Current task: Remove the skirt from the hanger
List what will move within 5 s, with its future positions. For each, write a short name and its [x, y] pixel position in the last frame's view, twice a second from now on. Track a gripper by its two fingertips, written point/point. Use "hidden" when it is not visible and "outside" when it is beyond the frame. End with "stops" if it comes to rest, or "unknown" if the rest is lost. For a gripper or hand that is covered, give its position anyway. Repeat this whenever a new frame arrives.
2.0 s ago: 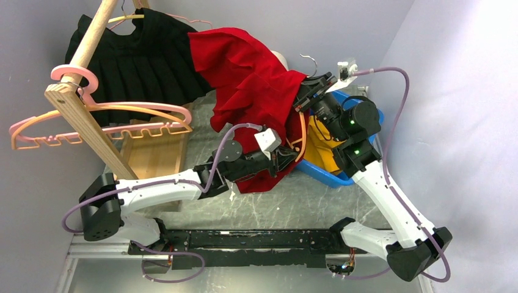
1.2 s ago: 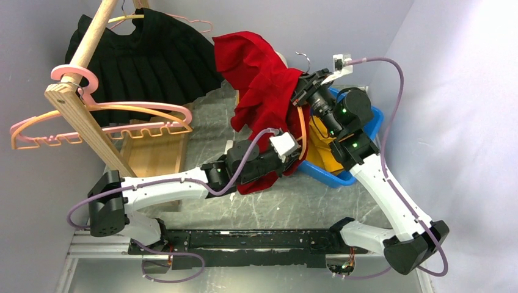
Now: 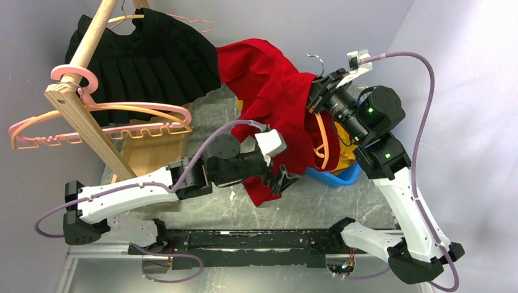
red skirt: [277, 117] [273, 133] [277, 147] [270, 151] [266, 153] [269, 167] [271, 172] [284, 144] [329, 109] [326, 133] [323, 132]
orange hanger with metal hook: [301, 112] [299, 123] [312, 140] [327, 154] [336, 151] [328, 136] [328, 125] [364, 124] [398, 125] [407, 133] [404, 135]
robot's left gripper: [289, 151]/[301, 177] [277, 105]/[300, 120] [264, 112]/[265, 112] [258, 115]/[259, 115] [253, 117]/[253, 117] [261, 143]/[262, 143] [266, 165]/[266, 165] [293, 94]/[293, 95] [339, 42]/[340, 43] [325, 130]/[326, 130] [329, 160]/[329, 161]
robot's right gripper: [295, 79]/[297, 78] [286, 91]/[288, 90] [293, 116]/[295, 115] [318, 136]/[319, 135] [333, 137]/[335, 136] [338, 124]/[339, 123] [320, 110]/[322, 109] [375, 116]/[377, 115] [407, 127]/[410, 126] [419, 134]/[421, 134] [414, 135]/[416, 134]

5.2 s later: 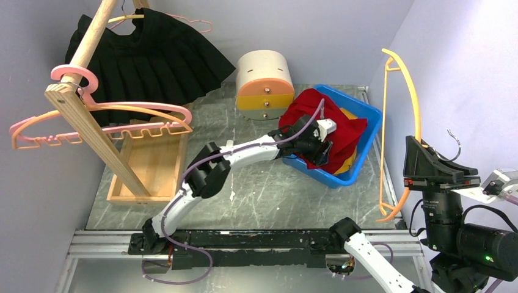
red skirt: [322, 131] [322, 136] [324, 137] [325, 138] [327, 139] stops
orange hanger with metal hook: [402, 136] [404, 136] [408, 139] [413, 142] [397, 143] [394, 144] [390, 145] [384, 145] [376, 144] [366, 142] [312, 164]
robot's left gripper: [318, 154]/[328, 164] [308, 109]/[325, 126] [302, 120]/[314, 128] [317, 140]/[326, 145] [315, 146]/[328, 154] [312, 115]/[328, 129] [313, 121]/[325, 129] [317, 144]/[327, 152] [318, 121]/[333, 134] [301, 134]/[312, 149] [269, 127]/[277, 152]
robot's right gripper: [413, 134]/[415, 134] [415, 133]/[417, 133] [426, 140]/[428, 140] [428, 147]/[431, 147] [406, 141]/[408, 141] [405, 140]/[407, 140] [404, 140]/[405, 140] [394, 140]/[396, 139] [394, 139]/[396, 139] [374, 129]/[376, 128] [290, 146]/[291, 145]

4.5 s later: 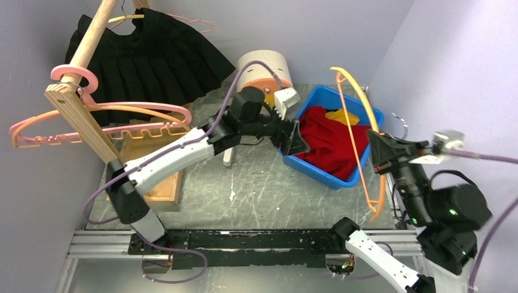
orange hanger with metal hook: [365, 142] [308, 166] [288, 170] [269, 174] [252, 177] [242, 180] [249, 167] [263, 143] [253, 119] [199, 101] [145, 93]
robot's left gripper: [299, 135]/[310, 150] [268, 128]/[276, 153] [275, 163]/[275, 179] [264, 172]/[264, 174] [244, 171]/[245, 173] [235, 172]/[235, 174] [233, 148]/[238, 167] [230, 136]/[243, 163] [235, 152]/[247, 176] [237, 171]/[247, 193] [239, 179]/[247, 199]
robot's right gripper: [370, 128]/[373, 127] [288, 148]/[289, 147] [277, 172]/[277, 170] [279, 182]/[284, 164] [292, 185]/[301, 165] [295, 186]/[302, 172] [299, 181]/[300, 180] [310, 164]/[311, 163] [288, 132]/[289, 132] [248, 111]/[249, 110] [194, 97]/[194, 96]

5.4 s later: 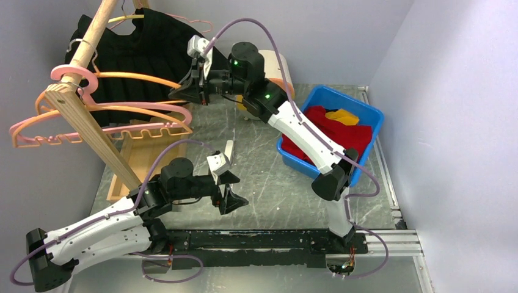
orange hanger with metal hook: [109, 89] [108, 103] [111, 100] [112, 101] [112, 103] [112, 106] [110, 106] [107, 104] [106, 100] [104, 105] [93, 112]
black pleated skirt: [144, 66] [144, 66] [144, 66] [144, 66] [144, 66] [144, 66] [144, 66] [144, 66] [144, 66] [144, 67] [151, 79]
yellow hanger: [129, 24] [129, 24] [129, 24] [129, 24] [129, 24] [129, 24] [129, 24] [129, 24] [129, 24] [130, 27] [137, 38]
pink plastic hanger: [97, 115] [97, 114] [100, 114] [100, 113] [101, 114] [101, 113] [99, 114] [97, 115] [94, 116] [87, 118] [73, 126]
orange notched hanger: [100, 124] [101, 124] [101, 124] [102, 124] [102, 124] [103, 124] [101, 123] [98, 123] [96, 123] [88, 127] [73, 134]
pink wire hanger: [160, 24] [160, 24] [160, 24] [160, 24] [160, 24] [160, 24] [160, 24] [160, 24] [160, 24] [163, 26] [173, 37]
robot's left gripper: [239, 181]/[248, 201] [239, 181]/[247, 201] [244, 179]/[253, 199] [279, 168]/[285, 190] [278, 159]/[291, 177] [239, 150]/[260, 158] [204, 135]/[226, 139] [182, 127]/[204, 127] [178, 126]/[197, 128] [184, 127]/[189, 129] [185, 150]/[190, 154]
robot's right gripper: [169, 94]/[169, 93] [165, 107]/[166, 104] [207, 114]/[221, 91] [284, 130]/[311, 119] [306, 122]/[336, 119] [305, 121]/[335, 118] [306, 124]/[335, 120] [310, 126]/[338, 123] [313, 128]/[340, 125] stops

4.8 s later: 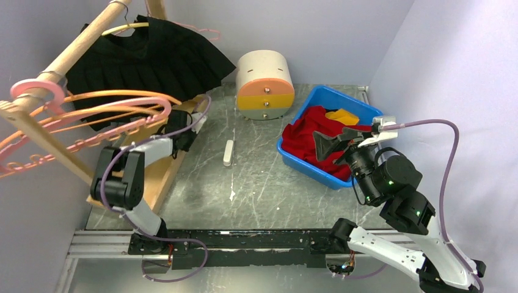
orange hanger with metal hook: [96, 108] [87, 121] [111, 109] [113, 117] [118, 118] [115, 121] [112, 124] [111, 124] [109, 124] [108, 124] [114, 122]
black pleated skirt: [144, 70] [164, 97] [180, 76] [178, 83] [178, 81] [178, 82] [173, 83] [170, 78] [169, 79] [178, 86] [229, 129]
yellow hanger: [132, 32] [147, 49] [163, 37] [163, 39] [163, 38] [163, 39] [160, 38] [160, 35] [162, 37] [170, 44] [227, 83]
wooden clothes rack: [111, 112] [119, 115] [131, 112] stops
pink plastic hanger: [74, 124] [69, 129] [95, 118] [99, 125] [97, 129] stops
orange notched hanger: [74, 133] [70, 138] [95, 127] [97, 134] [91, 141] stops
pink wire hanger: [168, 31] [184, 49] [191, 41] [197, 45] [194, 45] [194, 45] [194, 45] [194, 46] [194, 46] [193, 46] [202, 42]
lemon-print cloth: hidden [186, 87] hidden [193, 81] hidden hidden [196, 81] [199, 82] [201, 83] hidden [197, 75]
robot's left gripper: [184, 141]/[188, 144] [192, 151]/[196, 155] [203, 144]/[208, 149] [213, 134]/[230, 147] [228, 169]/[241, 180] [238, 192]/[249, 205] [247, 208]/[258, 224] [244, 199]/[259, 215] [245, 195]/[261, 210] [246, 196]/[262, 212] [263, 196]/[275, 216]
robot's right gripper: [315, 131]/[343, 127] [313, 131]/[340, 126] [307, 132]/[334, 126] [284, 126]/[311, 118] [228, 91]/[254, 78] [198, 72]/[220, 56] [187, 79]/[197, 68] [183, 75]/[184, 74] [181, 70]/[182, 69] [197, 85]/[198, 84] [253, 116]/[254, 115]

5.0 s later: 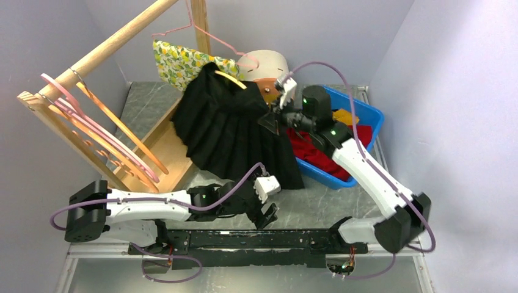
orange hanger with metal hook: [115, 122] [113, 122] [111, 119] [110, 115] stops
black pleated skirt: [233, 132] [252, 142] [256, 143] [259, 146] [261, 146] [263, 147] [263, 147] [258, 138] [254, 130] [259, 135] [267, 138]
yellow hanger: [231, 86] [258, 102] [259, 102] [258, 104] [259, 104] [260, 103] [254, 100] [242, 92] [227, 87] [234, 96] [239, 103]
robot's left gripper: [265, 197]/[276, 217] [290, 181]/[294, 209] [271, 109]/[286, 120] [275, 100]/[288, 107] [255, 98]/[276, 107] [270, 95]/[278, 98] [260, 88]/[261, 88] [245, 79]/[245, 79] [228, 71]/[229, 71] [223, 75]/[224, 75] [225, 84]/[226, 84]
robot's right gripper: [258, 120]/[259, 119] [283, 142]/[284, 142] [284, 142]/[285, 141] [282, 145]/[283, 144] [283, 146]/[284, 145] [283, 147]/[284, 146] [286, 144]/[293, 139] [291, 153]/[301, 148] [309, 149]/[309, 149] [329, 150]/[329, 150] [346, 147]/[346, 147]

